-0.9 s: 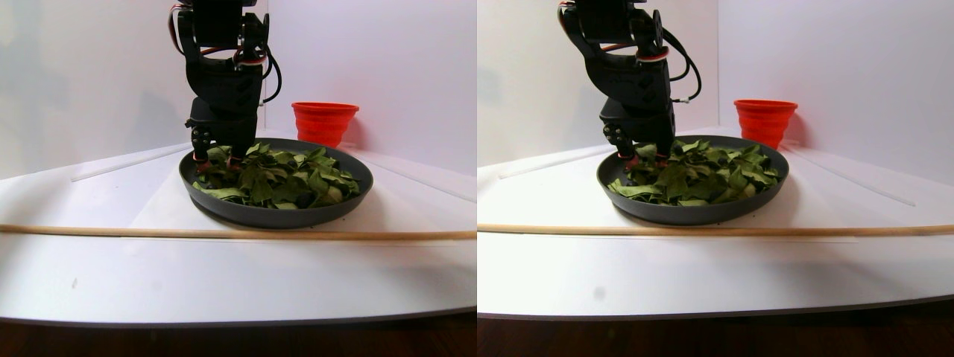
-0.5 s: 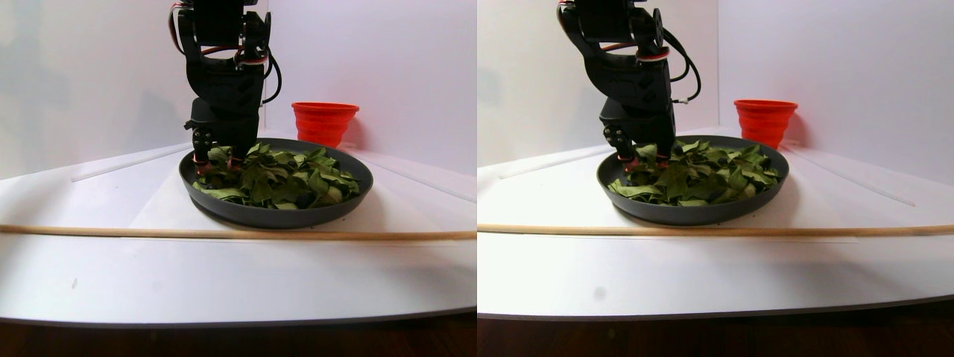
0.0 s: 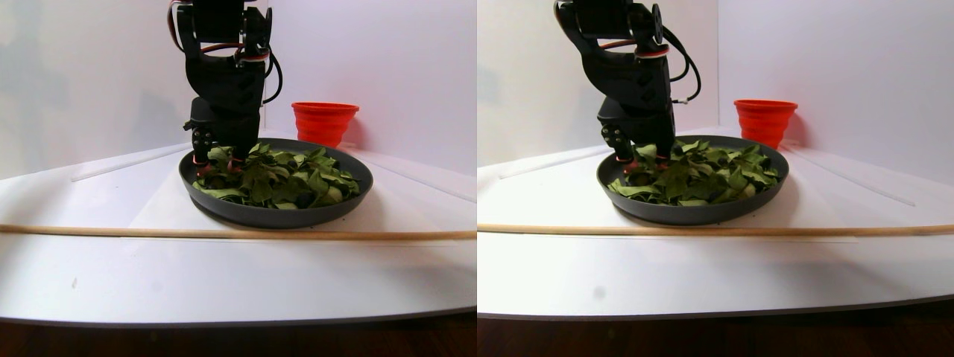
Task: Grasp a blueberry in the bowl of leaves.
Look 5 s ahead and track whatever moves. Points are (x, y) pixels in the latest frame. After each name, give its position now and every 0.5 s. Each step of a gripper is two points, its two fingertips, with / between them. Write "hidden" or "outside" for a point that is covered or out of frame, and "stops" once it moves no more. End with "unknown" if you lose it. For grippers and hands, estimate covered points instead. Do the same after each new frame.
black gripper with red fingertips: (203, 174)/(237, 171) (203, 174)/(238, 171) (207, 164)/(236, 159) (206, 154)/(237, 150) (205, 148)/(235, 145) (205, 150)/(236, 148) (206, 154)/(237, 152) (205, 164)/(237, 163) (202, 177)/(235, 178) (199, 184)/(233, 186) (198, 186)/(232, 189)

